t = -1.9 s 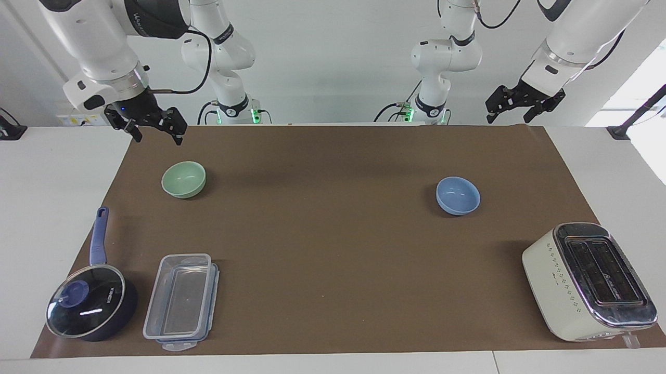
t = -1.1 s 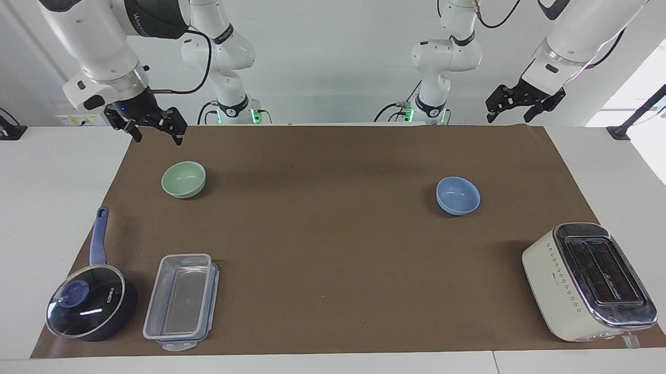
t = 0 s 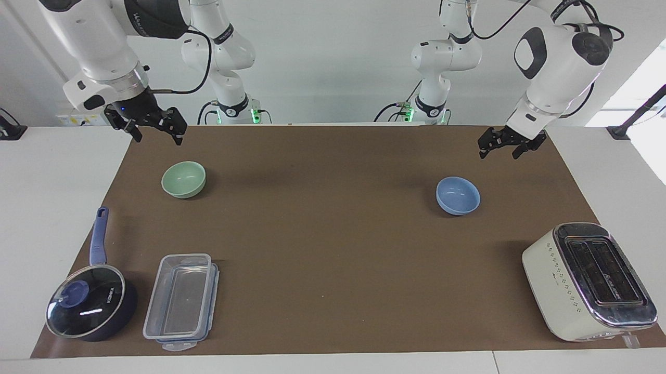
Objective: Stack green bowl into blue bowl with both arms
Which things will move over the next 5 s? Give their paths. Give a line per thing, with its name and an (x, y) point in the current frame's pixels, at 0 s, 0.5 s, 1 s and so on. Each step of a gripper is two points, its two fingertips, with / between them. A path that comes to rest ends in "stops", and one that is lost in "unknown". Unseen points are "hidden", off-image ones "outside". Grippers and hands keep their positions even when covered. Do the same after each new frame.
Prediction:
green bowl: (183, 180) (183, 180) (183, 180) (183, 180) (183, 180) (183, 180) (183, 180) (179, 178) (183, 175) (224, 173) (282, 174)
blue bowl: (458, 195) (458, 195) (458, 195) (457, 195) (454, 192) (417, 187) (355, 182) (333, 182) stops
robot's left gripper: (484, 157)/(514, 157) (473, 182)/(501, 184) (466, 195)/(491, 197) (469, 197)/(481, 199) (475, 198)/(476, 198) (433, 190)/(434, 190) (355, 180)/(357, 180) (351, 186)/(352, 186) (347, 187)/(356, 189) (365, 183)/(393, 184) (455, 176)/(485, 176)
robot's right gripper: (141, 139)/(178, 142) (141, 139)/(178, 142) (144, 152)/(178, 156) (148, 165)/(178, 166) (147, 173)/(175, 174) (148, 177)/(175, 178) (156, 181)/(172, 182) (165, 180)/(166, 180) (158, 175)/(159, 175) (196, 177)/(197, 177) (261, 177)/(262, 177)

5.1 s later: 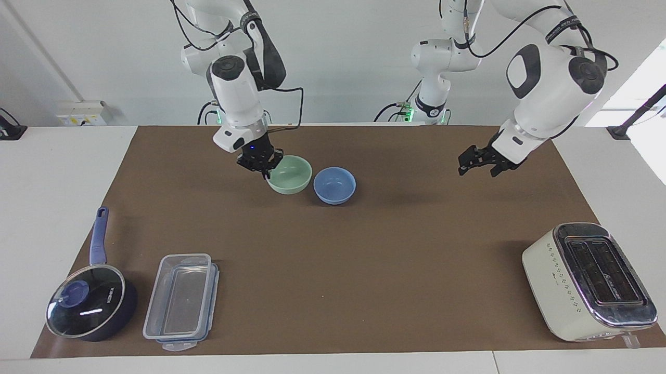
green bowl: (288, 175) (326, 176) (331, 180) stops
robot's left gripper: (462, 173)/(492, 174) (490, 138)/(524, 138) (497, 125)/(532, 125) (498, 131)/(532, 131) stops
robot's right gripper: (267, 178)/(268, 178) (305, 177)/(307, 177) (309, 181)/(310, 181) (312, 182)/(313, 182) (314, 181)/(316, 181) (315, 180)/(316, 180) (306, 177)/(323, 178) (258, 171)/(288, 171) (193, 171)/(225, 174) (151, 159)/(186, 163) (135, 144)/(173, 148)

